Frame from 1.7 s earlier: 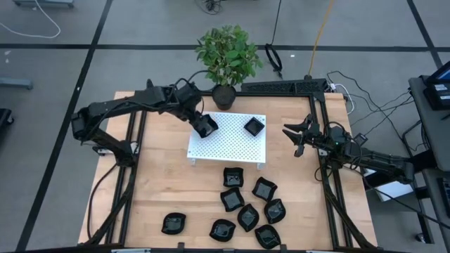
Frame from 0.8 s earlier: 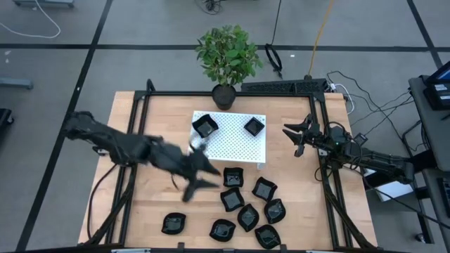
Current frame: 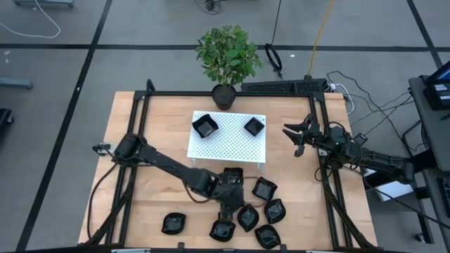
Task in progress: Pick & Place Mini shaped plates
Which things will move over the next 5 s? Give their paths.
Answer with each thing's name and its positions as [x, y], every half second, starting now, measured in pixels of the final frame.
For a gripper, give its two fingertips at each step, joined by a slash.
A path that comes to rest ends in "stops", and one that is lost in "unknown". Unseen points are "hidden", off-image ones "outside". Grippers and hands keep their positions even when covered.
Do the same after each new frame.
black leaf-shaped mini plate: [232, 200] [232, 200] [232, 200] [231, 200] [230, 202] [229, 203] [227, 203] [224, 203] [221, 201] [215, 180] [208, 147]
robot's left gripper: [235, 196]/[235, 205] [220, 193]/[225, 200] [217, 195]/[224, 199] [217, 194]/[224, 198] [218, 195]/[224, 199] [219, 196]/[222, 198] [220, 198]/[220, 198] [220, 196]/[220, 196] [221, 190]/[221, 190] [210, 168]/[210, 168] [199, 131]/[199, 131]

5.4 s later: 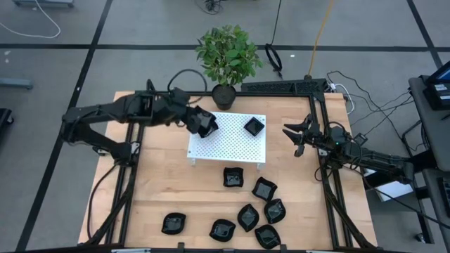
robot's left gripper: [196, 109]/[196, 109] [195, 107]/[195, 107] [199, 112]/[199, 112] [200, 112]/[200, 113] [199, 112]/[201, 114] [199, 113]/[204, 120] [196, 107]/[200, 111] [194, 112]/[197, 116] [207, 122]/[210, 126] [238, 173]/[238, 180] [237, 183]/[238, 195]

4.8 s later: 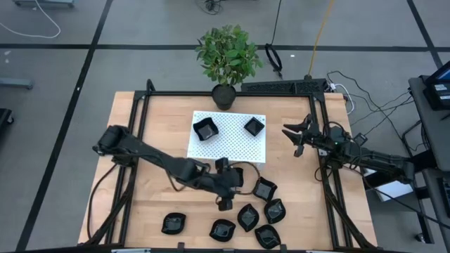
black leaf-shaped mini plate: [233, 177] [233, 177] [233, 176] [233, 175] [233, 178] [229, 197] stops
robot's left gripper: [239, 179]/[240, 191] [234, 186]/[235, 196] [234, 185]/[235, 193] [233, 178]/[235, 186] [232, 181]/[233, 189] [226, 199]/[227, 207] [222, 190]/[224, 198] [217, 184]/[222, 190] [222, 186]/[226, 193] [222, 188]/[225, 195] [223, 189]/[223, 189]

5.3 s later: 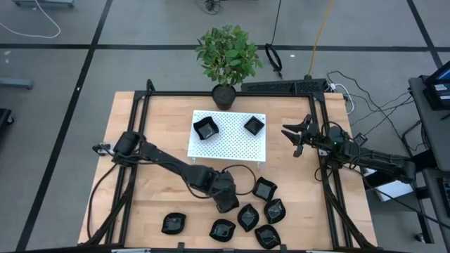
black leaf-shaped mini plate: [227, 201] [224, 179] [219, 153] [210, 131] [204, 128] stops
robot's left gripper: [223, 192]/[223, 192] [225, 182]/[225, 182] [211, 145]/[211, 145] [200, 120]/[200, 120] [196, 120]/[196, 120] [197, 121]/[197, 121] [195, 122]/[199, 128] [195, 136]/[199, 142] [204, 148]/[206, 155] [197, 144]/[197, 149] [190, 133]/[192, 137]

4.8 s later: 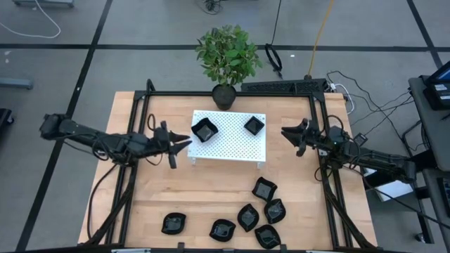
black leaf-shaped mini plate: [264, 189] [264, 189] [264, 189] [264, 189] [264, 189] [264, 192] [263, 194] [239, 161] [223, 122] [221, 113] [220, 113]
robot's left gripper: [191, 137]/[192, 141] [188, 128]/[191, 133] [187, 125]/[191, 134] [187, 125]/[191, 134] [187, 125]/[191, 134] [186, 125]/[191, 135] [186, 126]/[191, 135] [192, 132]/[194, 143] [196, 125]/[199, 138] [213, 112]/[218, 124] [211, 110]/[216, 118]
robot's right gripper: [281, 132]/[282, 129] [290, 138]/[287, 133] [272, 173]/[274, 163] [270, 188]/[272, 179] [269, 185]/[271, 179] [269, 184]/[269, 184] [268, 186]/[268, 186] [242, 153]/[242, 153] [235, 110]/[235, 110] [231, 110]/[231, 110] [231, 110]/[231, 110]

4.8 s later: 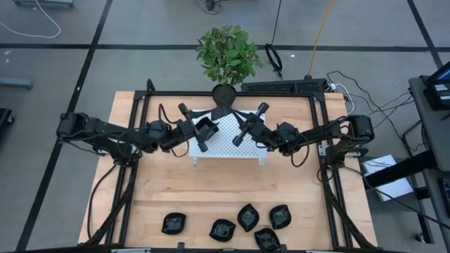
black leaf-shaped mini plate: [221, 112] [219, 113] [201, 108] [202, 115] [203, 123] [207, 124] stops
robot's left gripper: [212, 110]/[219, 122] [210, 110]/[210, 110] [194, 103]/[194, 103] [194, 116]/[194, 116] [200, 122]/[200, 122] [199, 120]/[201, 123] [195, 110]/[199, 118] [182, 117]/[183, 127] [185, 123]/[186, 133] stops
robot's right gripper: [231, 109]/[231, 109] [227, 116]/[228, 114] [227, 130]/[232, 119] [232, 128]/[236, 117] [233, 128]/[237, 117] [233, 128]/[237, 117] [233, 131]/[237, 121] [256, 174]/[255, 163] [282, 206]/[279, 196] [278, 214]/[274, 205] [277, 211]/[275, 208]

